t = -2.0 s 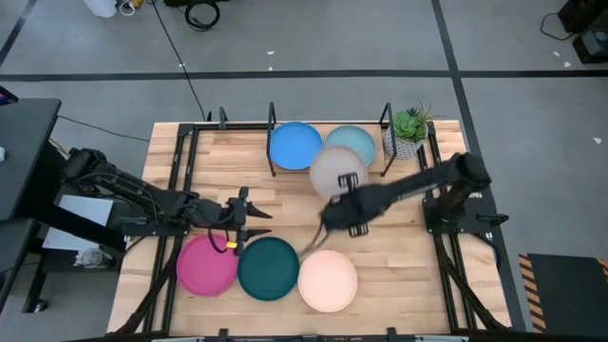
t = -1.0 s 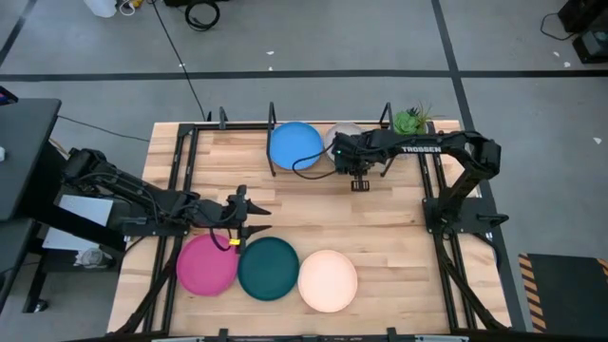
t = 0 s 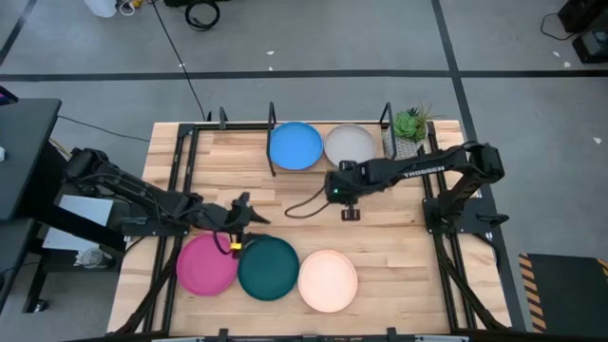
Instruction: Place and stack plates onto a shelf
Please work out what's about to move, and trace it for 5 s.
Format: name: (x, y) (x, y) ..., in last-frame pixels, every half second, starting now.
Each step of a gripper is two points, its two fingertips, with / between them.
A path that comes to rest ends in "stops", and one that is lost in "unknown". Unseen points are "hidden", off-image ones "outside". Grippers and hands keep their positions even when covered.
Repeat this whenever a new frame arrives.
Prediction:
dark teal plate: (268, 268) (268, 268) (268, 268) (268, 268) (268, 266) (270, 254) (287, 223) (305, 192) (312, 157) (298, 143) (295, 144)
robot's left gripper: (270, 224)/(270, 235) (266, 266)/(262, 276) (261, 290)/(258, 302) (257, 292)/(256, 304) (255, 292)/(254, 298) (259, 287)/(259, 287) (278, 256)/(278, 256) (296, 220)/(296, 220) (300, 182)/(300, 182) (293, 166)/(293, 167) (294, 164)/(294, 174)
robot's right gripper: (339, 195)/(339, 192) (332, 204)/(332, 201) (321, 200)/(321, 197) (313, 189)/(313, 185) (312, 187)/(312, 184) (317, 184)/(318, 181) (340, 172)/(341, 169) (348, 172)/(349, 169) (353, 173)/(355, 170) stops

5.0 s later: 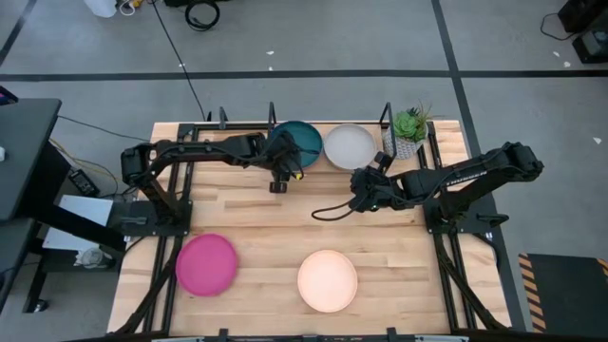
magenta plate: (207, 264) (207, 264) (207, 264) (207, 264) (207, 264) (207, 264) (214, 262) (226, 258) (237, 254) (269, 234) (295, 211)
robot's left gripper: (294, 164)/(294, 174) (299, 163)/(299, 172) (305, 162)/(305, 171) (290, 205)/(287, 215) (255, 261)/(254, 271) (230, 273)/(236, 281) (225, 278)/(233, 284) (227, 280)/(230, 282) (236, 285)/(236, 285) (257, 262)/(257, 262) (274, 234)/(274, 234)
robot's right gripper: (353, 174)/(354, 171) (351, 176)/(353, 173) (350, 177)/(352, 174) (351, 179)/(352, 176) (348, 180)/(350, 176) (338, 163)/(339, 160) (328, 156)/(329, 152) (323, 157)/(324, 153) (324, 171)/(324, 168) (332, 210)/(331, 206) (344, 214)/(344, 211)

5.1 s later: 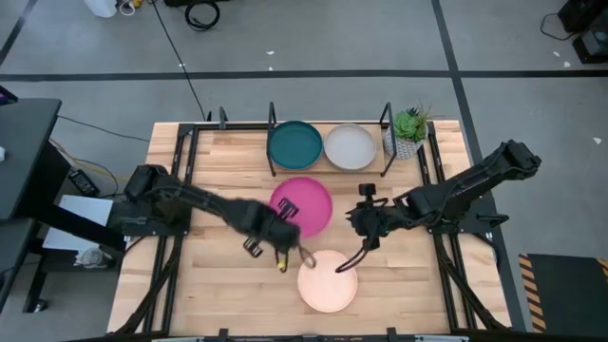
magenta plate: (300, 207) (306, 169) (302, 145) (296, 144) stops
peach plate: (328, 281) (328, 281) (328, 281) (328, 281) (328, 281) (328, 281) (328, 281) (328, 281) (335, 278) (344, 258) (345, 214)
robot's left gripper: (280, 228)/(280, 228) (288, 190)/(288, 190) (288, 167)/(288, 167) (289, 164)/(287, 172) (295, 225)/(291, 232) (282, 239)/(278, 246) (282, 242)/(278, 249) (278, 243)/(275, 251) (269, 245)/(266, 253) (274, 245)/(271, 253) (282, 245)/(280, 253)
robot's right gripper: (346, 217)/(346, 214) (352, 220)/(352, 216) (352, 220)/(353, 217) (352, 221)/(352, 217) (346, 236)/(346, 233) (340, 258)/(340, 253) (340, 258)/(341, 249) (341, 259)/(342, 252) (348, 254)/(348, 253) (348, 240)/(348, 240) (340, 203)/(340, 203)

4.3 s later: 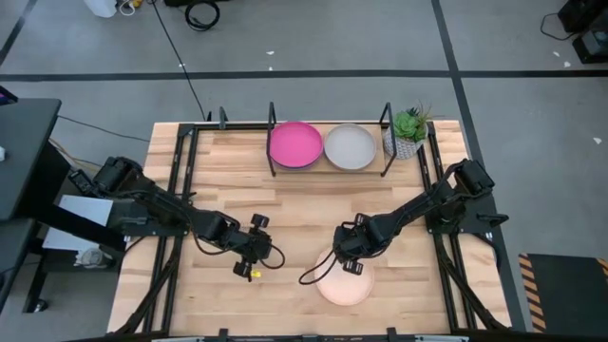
peach plate: (344, 276) (345, 232) (346, 188) (347, 159) (349, 152) (350, 145) stops
robot's left gripper: (269, 246)/(267, 253) (279, 244)/(277, 252) (284, 245)/(282, 254) (286, 243)/(285, 252) (285, 244)/(285, 252) (285, 244)/(285, 252) (283, 245)/(282, 254) (275, 227)/(274, 236) (260, 215)/(260, 224) (248, 204)/(248, 212) (243, 201)/(243, 210)
robot's right gripper: (350, 247)/(350, 247) (342, 222)/(342, 222) (347, 164)/(347, 164) (348, 123)/(348, 122) (347, 113)/(347, 113) (351, 120)/(351, 118) (352, 120)/(353, 117) (346, 127)/(347, 123) (347, 163)/(349, 158) (348, 173)/(349, 169) (352, 179)/(353, 175)

